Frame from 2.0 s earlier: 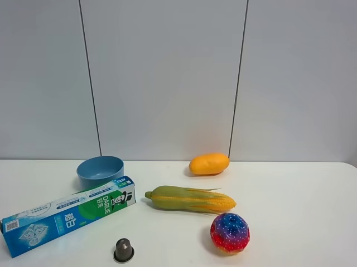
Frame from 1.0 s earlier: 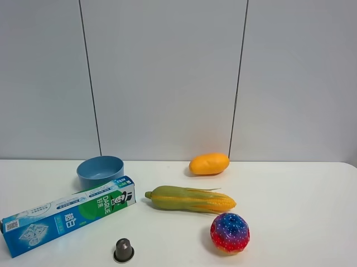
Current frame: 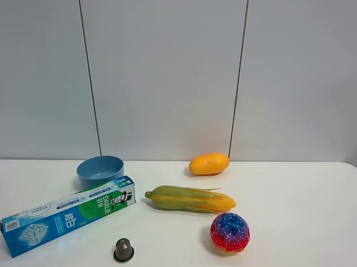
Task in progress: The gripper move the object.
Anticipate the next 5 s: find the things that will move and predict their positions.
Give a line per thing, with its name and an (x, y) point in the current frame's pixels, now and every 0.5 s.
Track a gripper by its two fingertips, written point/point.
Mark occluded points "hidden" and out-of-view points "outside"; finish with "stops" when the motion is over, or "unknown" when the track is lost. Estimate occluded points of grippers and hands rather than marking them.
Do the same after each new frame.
black robot gripper: outside (78, 72)/(76, 71) (129, 135)/(127, 133) (158, 176)/(157, 174) (176, 196)/(175, 191) (176, 202)/(175, 195) (167, 206)/(169, 193) (166, 216)/(168, 198) (169, 217)/(170, 200) (169, 217)/(170, 200) (170, 214)/(172, 200)

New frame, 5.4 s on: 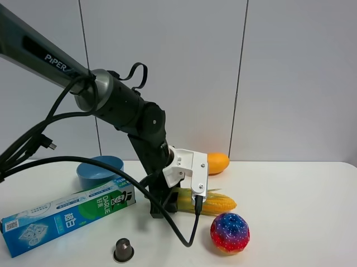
corn cob with green husk: (191, 201) (193, 145) (188, 96) (212, 104) (273, 131) (275, 161) (276, 191) (277, 216) (276, 221) (285, 227) (294, 230)
black robot gripper: (171, 212)/(172, 200) (179, 161)/(175, 149) (186, 113)/(170, 105) (227, 109)/(195, 113) (297, 136)/(259, 146) (296, 163)/(261, 174) (295, 190)/(263, 201) (295, 212)/(264, 223) (298, 214)/(262, 226) (303, 211)/(261, 226) (307, 172)/(259, 177)

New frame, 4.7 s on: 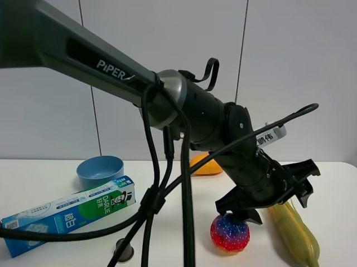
black robot gripper: (305, 207)/(261, 224) (308, 152)/(258, 150) (240, 109)/(198, 101) (137, 84)/(101, 77) outside outside outside outside outside outside outside

